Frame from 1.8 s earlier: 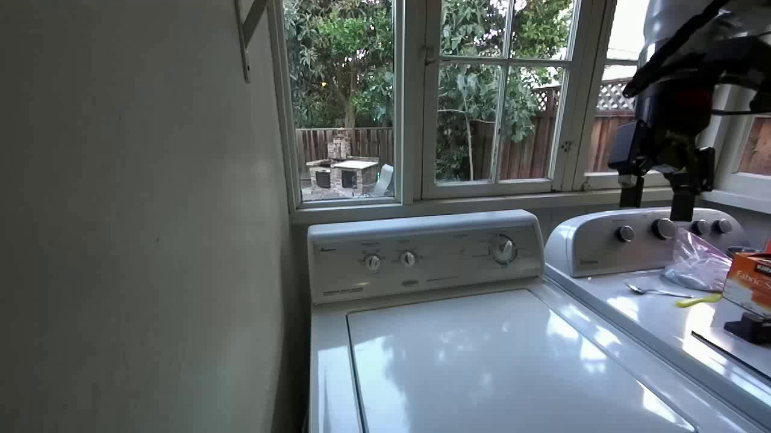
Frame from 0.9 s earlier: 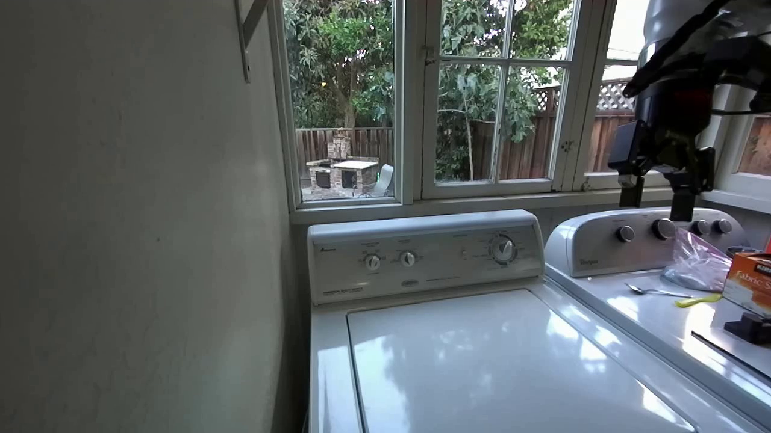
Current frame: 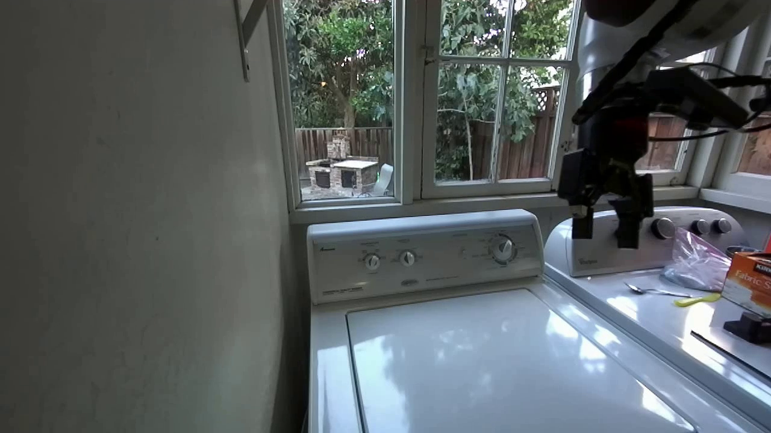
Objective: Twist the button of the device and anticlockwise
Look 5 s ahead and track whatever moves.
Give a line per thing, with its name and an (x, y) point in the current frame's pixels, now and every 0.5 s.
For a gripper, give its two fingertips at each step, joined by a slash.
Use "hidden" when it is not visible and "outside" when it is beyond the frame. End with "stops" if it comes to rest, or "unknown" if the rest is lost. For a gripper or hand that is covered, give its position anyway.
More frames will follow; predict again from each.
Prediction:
gripper: (630, 249)/(588, 240) (525, 280)/(484, 277) (462, 270)/(419, 267) (461, 269)/(419, 266) (439, 274)/(398, 271) (412, 273)/(374, 269) (396, 260)/(362, 253) (394, 260)/(360, 254) (390, 259)/(356, 253) (392, 261)/(360, 256) (388, 262)/(362, 257)

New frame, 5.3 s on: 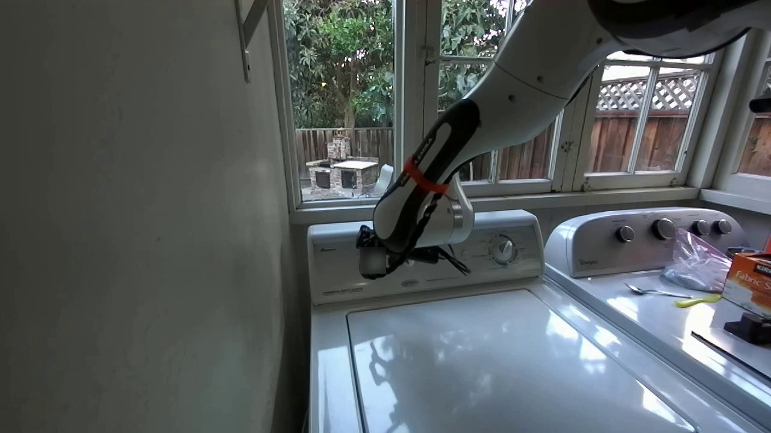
gripper: (389, 261)/(363, 256) (381, 262)/(364, 258) (382, 260)/(364, 257) (376, 260)/(371, 259) (376, 260)/(371, 260) (374, 259)/(370, 260) (373, 258)/(370, 261) (372, 258)/(369, 261) (371, 258)/(369, 262) (366, 252)/(362, 261) (373, 226)/(359, 248)

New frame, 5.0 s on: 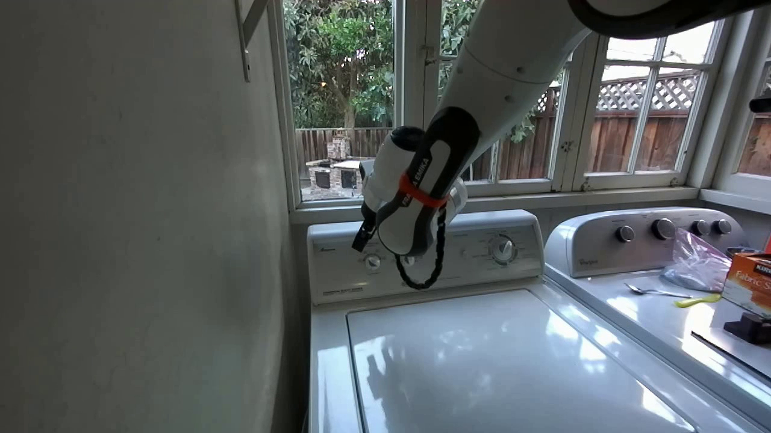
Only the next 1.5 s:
gripper: (373, 226)/(359, 248) (416, 217)/(398, 239) (466, 215)/(442, 235) unknown

